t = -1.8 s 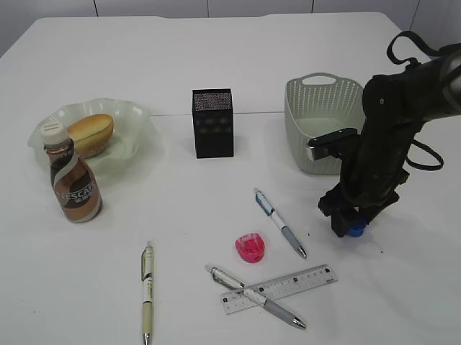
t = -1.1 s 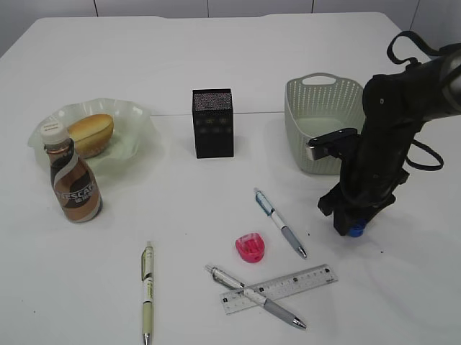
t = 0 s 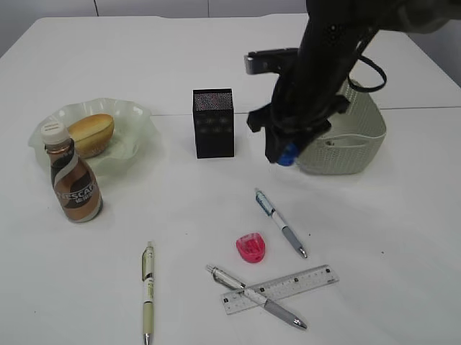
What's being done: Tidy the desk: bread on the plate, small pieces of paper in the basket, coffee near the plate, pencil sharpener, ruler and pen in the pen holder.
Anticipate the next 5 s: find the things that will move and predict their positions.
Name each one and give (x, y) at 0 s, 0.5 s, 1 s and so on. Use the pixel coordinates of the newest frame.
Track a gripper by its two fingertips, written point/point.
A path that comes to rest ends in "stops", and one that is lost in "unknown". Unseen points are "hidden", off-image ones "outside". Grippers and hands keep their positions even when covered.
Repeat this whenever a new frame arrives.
blue pencil sharpener: (288, 155) (249, 83) (227, 79) (213, 91) hidden hidden hidden hidden hidden hidden hidden
robot's right gripper: (276, 159)/(295, 154) (235, 77)/(253, 75) (218, 83)/(235, 83) (204, 90)/(220, 88) (204, 89)/(220, 87) (205, 99)/(220, 97) (202, 93)/(218, 91) (199, 97)/(219, 95) (194, 96)/(216, 94) (192, 63)/(215, 59) (210, 75)/(233, 70)

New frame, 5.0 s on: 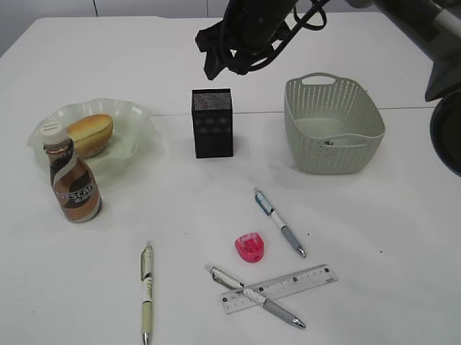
pink pencil sharpener: (250, 247) (250, 247) (250, 247) (250, 247) (250, 247) (250, 247) (250, 247) (250, 247) (251, 247) (252, 247) (244, 220)
robot's right gripper: (211, 75)/(234, 70) (236, 91)/(262, 86) (254, 178)/(285, 172) (253, 245)/(286, 236) (236, 225)/(266, 217) (234, 232)/(263, 224) (239, 246)/(268, 236) (233, 240)/(262, 232) (234, 246)/(262, 237) (236, 253)/(264, 244) (240, 253)/(261, 247)

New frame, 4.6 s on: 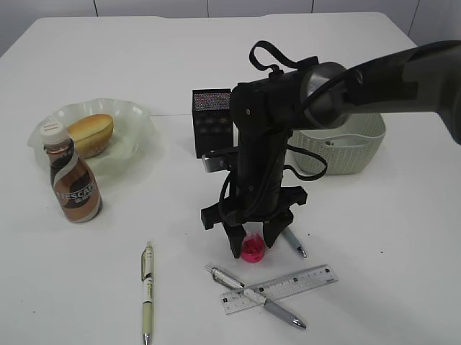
pink pencil sharpener: (252, 247) (243, 213) (233, 179) (221, 138) (213, 93) (218, 73) hidden hidden hidden hidden hidden
robot's right gripper: (236, 253)/(264, 244) (240, 253)/(261, 247) (225, 211)/(246, 205) (208, 136)/(228, 131) (202, 85)/(221, 79) (199, 80)/(216, 75) (201, 85)/(218, 81) (205, 81)/(223, 78) (204, 81)/(222, 78) (201, 82)/(224, 78) (213, 69)/(238, 66)

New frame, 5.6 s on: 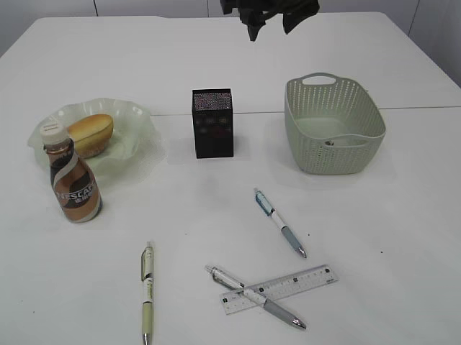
robot's left gripper: outside outside (47, 165)/(68, 183) (209, 191)/(228, 214) (270, 240)/(290, 267) (275, 263)/(294, 289) (279, 271)/(300, 298) (277, 278)/(298, 305) (277, 273)/(297, 301) (276, 274)/(296, 301) (274, 276)/(293, 302)
robot's right gripper: (253, 34)/(283, 28) (283, 54)/(312, 43) (348, 117)/(381, 104) outside outside outside stops

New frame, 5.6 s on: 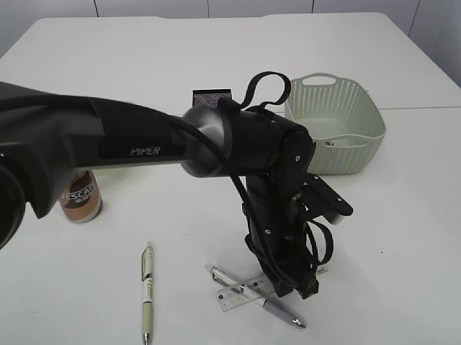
clear plastic ruler: (272, 282) (265, 288) (263, 288) (268, 279) (273, 261) (287, 240) (303, 197) (307, 87) (261, 34) (231, 33) (218, 48)
clear pen with grey grip: (256, 296) (251, 302) stops
robot's left gripper: (272, 281)/(283, 298) (266, 285)/(277, 301) (265, 283)/(277, 299) (273, 269)/(286, 284) (279, 248)/(294, 263) (290, 233)/(306, 247) (300, 191)/(317, 203) (310, 83)/(327, 90) (255, 16)/(273, 20) (230, 17)/(246, 20) (215, 47)/(229, 49)

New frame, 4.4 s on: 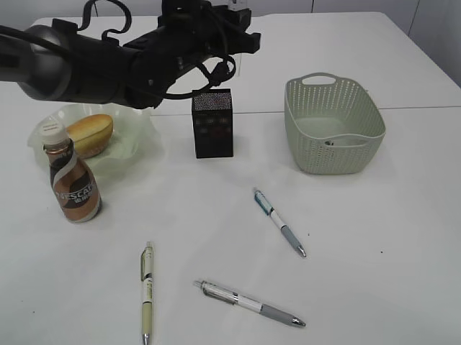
clear plastic ruler: (236, 29) (219, 44) (215, 58) (217, 62) (218, 64) (215, 110) stops
robot's left gripper: (235, 14)/(251, 17) (218, 40)/(233, 42) (216, 54)/(230, 56) (218, 57)/(232, 59) (218, 60)/(232, 62) (214, 63)/(232, 65) (209, 40)/(229, 41) (175, 56)/(197, 61) (84, 94)/(111, 103) (45, 56)/(76, 61) outside
robot's right gripper: outside outside outside outside outside outside outside (457, 187)/outside (337, 137)/(373, 130) (293, 166)/(324, 157) (275, 175)/(303, 166)

